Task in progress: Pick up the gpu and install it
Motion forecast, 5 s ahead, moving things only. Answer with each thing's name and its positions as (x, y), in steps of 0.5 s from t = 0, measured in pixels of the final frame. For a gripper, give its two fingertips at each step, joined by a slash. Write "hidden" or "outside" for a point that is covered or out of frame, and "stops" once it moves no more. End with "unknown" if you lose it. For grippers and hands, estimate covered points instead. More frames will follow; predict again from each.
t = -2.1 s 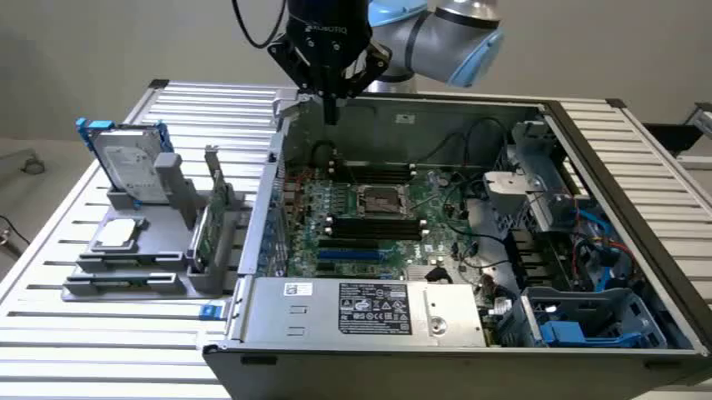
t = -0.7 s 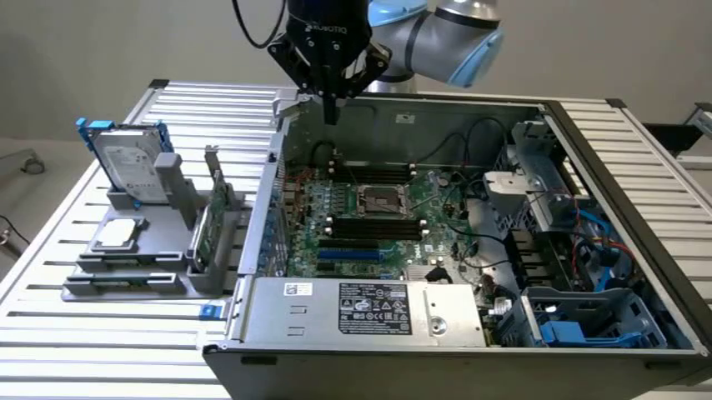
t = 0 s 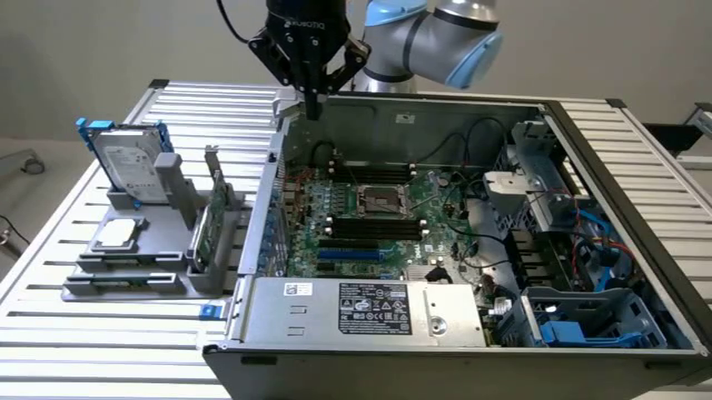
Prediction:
gripper: (313, 115)/(313, 115) (306, 114)/(306, 114) (304, 113)/(304, 113) (294, 111)/(294, 111) (281, 108)/(281, 108) (269, 106)/(269, 106) (257, 104)/(257, 104) (245, 102)/(244, 102) (233, 100)/(232, 100) (221, 98)/(220, 98) (209, 97)/(209, 96)

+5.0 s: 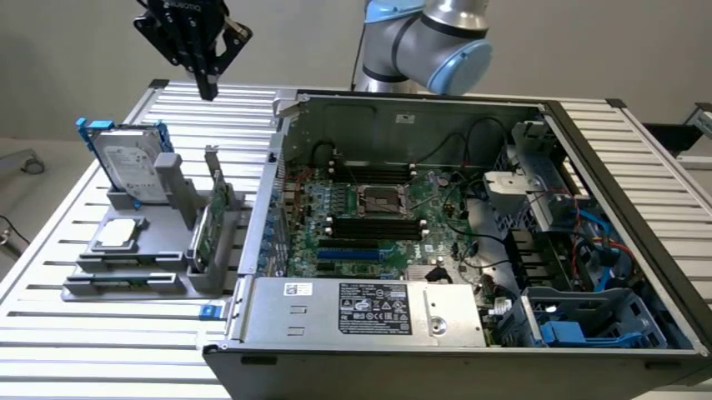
gripper: (209, 97)/(209, 96) (198, 95)/(198, 95) (197, 96)/(196, 95) (196, 96)/(196, 96) (195, 97)/(195, 97) (190, 98)/(190, 98) (185, 100)/(185, 100) (181, 107)/(181, 107) (180, 114)/(179, 114) stops

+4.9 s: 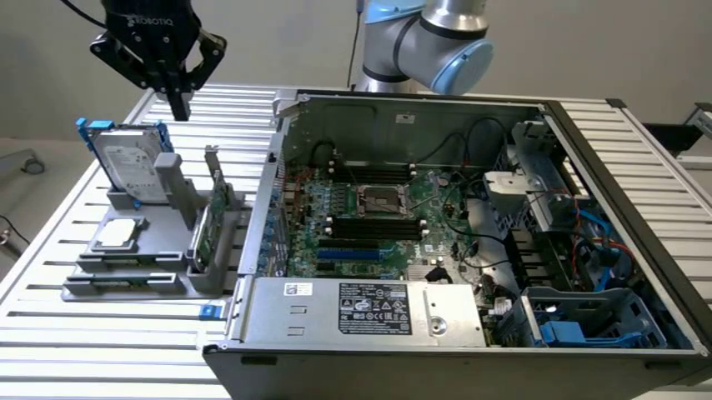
gripper: (183, 117)/(182, 117) (183, 117)/(182, 117) (183, 117)/(182, 117) (184, 117)/(182, 117) (193, 117)/(173, 117) (198, 122)/(170, 122) (199, 129)/(171, 129) (199, 135)/(171, 135) (198, 142)/(171, 142) (196, 149)/(169, 148) (195, 157)/(168, 157)

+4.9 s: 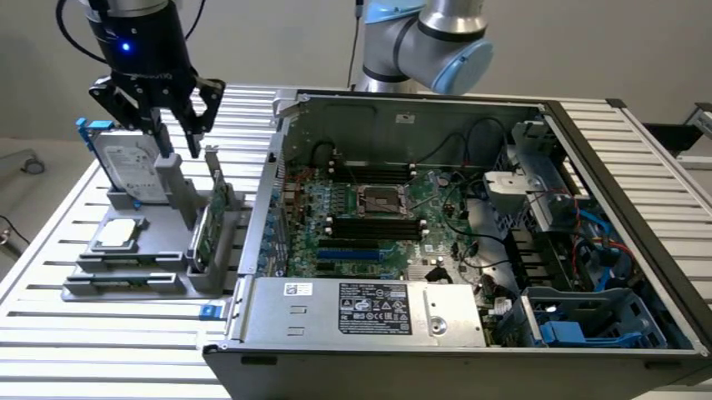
gripper: (195, 155)/(168, 154) (192, 171)/(165, 171) (197, 180)/(170, 180) (209, 185)/(183, 185) (212, 187)/(186, 187) (210, 190)/(185, 190) (207, 194)/(182, 194) (208, 199)/(183, 199) (209, 203)/(185, 203) (211, 208)/(187, 208) (212, 212)/(188, 213)

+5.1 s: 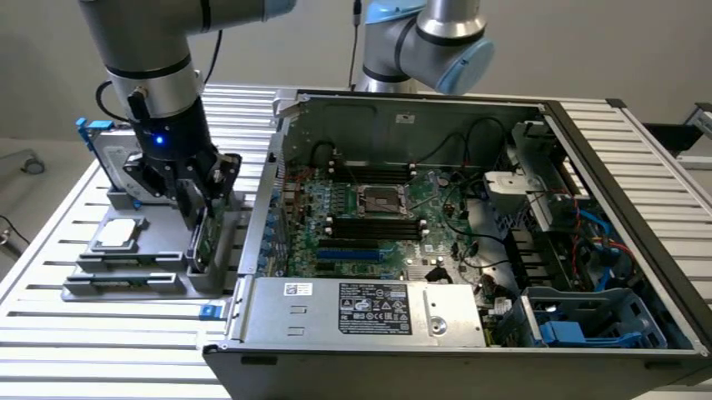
green graphics card: (208, 221) (208, 221) (208, 221) (208, 221) (208, 221) (208, 221) (208, 221) (207, 220) (205, 214) (202, 206) (202, 195)
gripper: (213, 213)/(189, 213) (216, 218)/(193, 218) (217, 219)/(193, 219) (216, 219)/(194, 219) (212, 219)/(200, 219) (212, 219)/(200, 219) (212, 219)/(200, 219) (212, 218)/(199, 218) (209, 211)/(197, 211) (206, 201)/(193, 201) (202, 189)/(188, 189)

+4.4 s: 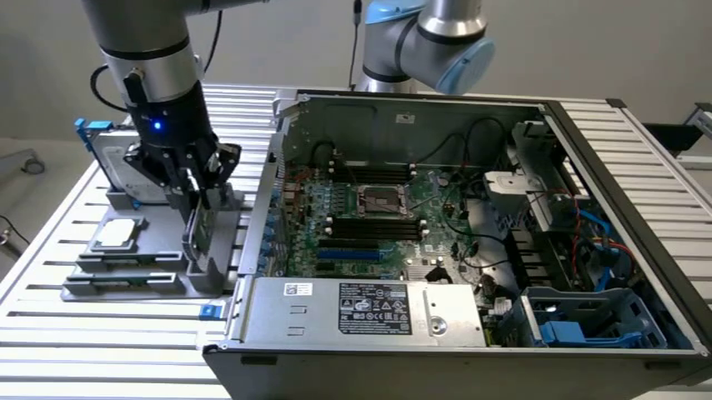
green graphics card: (202, 208) (202, 197) (202, 187) (202, 176) (206, 165) (217, 151) (229, 138) (242, 126) (262, 121) (282, 116) (303, 117)
gripper: (207, 203)/(194, 203) (203, 192)/(189, 192) (200, 180)/(186, 179) (203, 167)/(189, 166) (208, 153)/(193, 153) (219, 139)/(204, 138) (234, 124)/(218, 124) (250, 108)/(234, 107) (269, 98)/(252, 97) (291, 100)/(274, 99) (312, 102)/(296, 101)

